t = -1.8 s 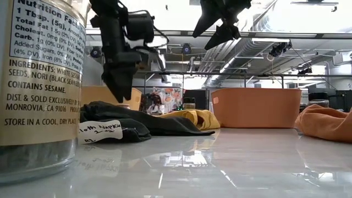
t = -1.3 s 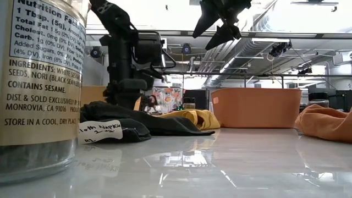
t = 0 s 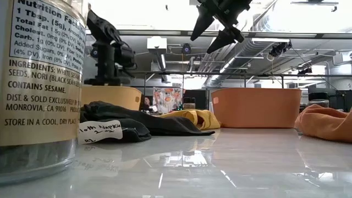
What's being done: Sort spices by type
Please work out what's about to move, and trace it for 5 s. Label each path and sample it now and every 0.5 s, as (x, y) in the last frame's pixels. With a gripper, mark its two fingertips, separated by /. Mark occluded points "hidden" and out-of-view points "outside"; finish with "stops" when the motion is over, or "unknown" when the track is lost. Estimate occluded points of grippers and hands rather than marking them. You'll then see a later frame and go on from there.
robot's left gripper: (105, 101)/(110, 101) (103, 101)/(112, 101) (104, 101)/(114, 101) (105, 101)/(116, 101) (104, 100)/(115, 101) (102, 100)/(113, 101) (92, 114)/(104, 115) (103, 118)/(115, 117) stops

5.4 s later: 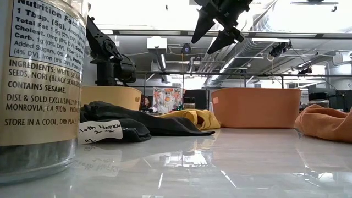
robot's left gripper: (102, 120)/(116, 120) (111, 109)/(126, 108) (111, 101)/(125, 100) (115, 82)/(128, 80) (144, 33)/(149, 21) (154, 26)/(158, 8) (154, 29)/(157, 13) (154, 19)/(154, 19) (154, 19)/(154, 19) (153, 10)/(153, 10) (151, 6)/(151, 6)
robot's right gripper: (192, 43)/(207, 54) (192, 43)/(207, 54) (192, 43)/(207, 54) (191, 43)/(206, 52) (207, 39)/(217, 57) outside outside outside outside outside (216, 107)/(216, 107)

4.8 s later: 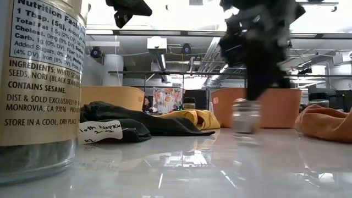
small glass jar with silver lid: (246, 117) (227, 117) (208, 118) (204, 118) (204, 118) (204, 118) hidden hidden hidden hidden hidden
robot's left gripper: (151, 7)/(151, 7) (156, 5)/(156, 5) (184, 33)/(185, 25) (207, 88)/(213, 85) (205, 113)/(209, 116) (196, 103)/(198, 103) (130, 66)/(135, 66) (97, 97)/(103, 97) (92, 108)/(99, 108) (95, 101)/(110, 99) (117, 60)/(128, 51)
robot's right gripper: (249, 113)/(249, 113) (200, 97)/(200, 97) (232, 40)/(232, 40) (248, 40)/(248, 40) (245, 51)/(245, 51) (245, 50)/(245, 50) (244, 51)/(244, 51) (244, 51)/(244, 51) (244, 51)/(244, 51) (241, 48)/(241, 48) (242, 64)/(242, 64)

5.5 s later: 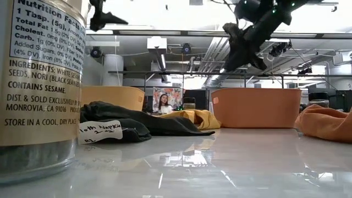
furikake seasoning jar with tan label: (36, 84) (36, 84) (36, 84) (36, 84) (36, 84) (36, 84) (41, 86) (137, 90) (207, 95) (220, 100) (233, 105)
robot's left gripper: (129, 18)/outside (128, 26)/outside outside outside outside outside outside (159, 17)/(159, 17) (246, 65)/(246, 65) (208, 25)/(208, 25) outside
robot's right gripper: (223, 69)/(225, 71) (223, 48)/(224, 52) (238, 29)/(240, 34) outside/(281, 0) outside outside outside outside outside outside (217, 22)/(225, 44)

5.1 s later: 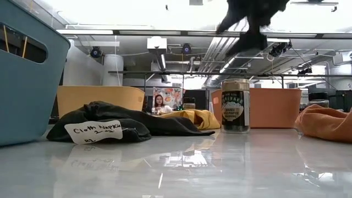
furikake seasoning jar with tan label: (235, 106) (235, 106) (235, 106) (235, 106) (238, 98) (248, 74) (261, 76) (268, 93) hidden hidden hidden
robot's left gripper: outside outside outside outside outside outside (155, 25)/(155, 25) (157, 20)/(157, 20) stops
robot's right gripper: (215, 38)/(225, 58) (221, 75)/(233, 85) (232, 85)/(237, 90) (227, 100)/(233, 106) (227, 98)/(235, 104) (225, 54)/(235, 53) (255, 82)/(266, 82) (257, 96)/(270, 97) (257, 100)/(274, 100) (258, 100)/(276, 101) (248, 79)/(264, 80)

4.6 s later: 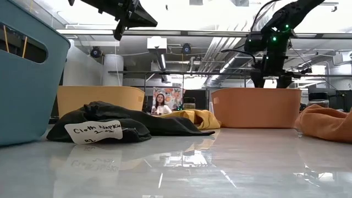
green-labelled spice jar with black lid: (189, 111) (189, 111) (189, 111) (189, 111) (189, 108) (187, 95) (185, 81) (181, 57) (182, 29) (189, 5) hidden
robot's left gripper: (157, 19)/(157, 19) (157, 19)/(157, 19) (158, 18)/(158, 18) (158, 18)/(158, 18) (158, 17)/(158, 17) (158, 16)/(158, 16) (157, 14)/(157, 14) (152, 22)/(153, 20) (162, 11)/outside outside outside
robot's right gripper: (258, 98)/(275, 99) (241, 73)/(256, 77) (190, 76)/(202, 84) (178, 93)/(191, 96) (181, 98)/(195, 100) (182, 104)/(192, 106) (182, 88)/(190, 90) (178, 39)/(183, 47) (180, 12)/(186, 24) outside outside

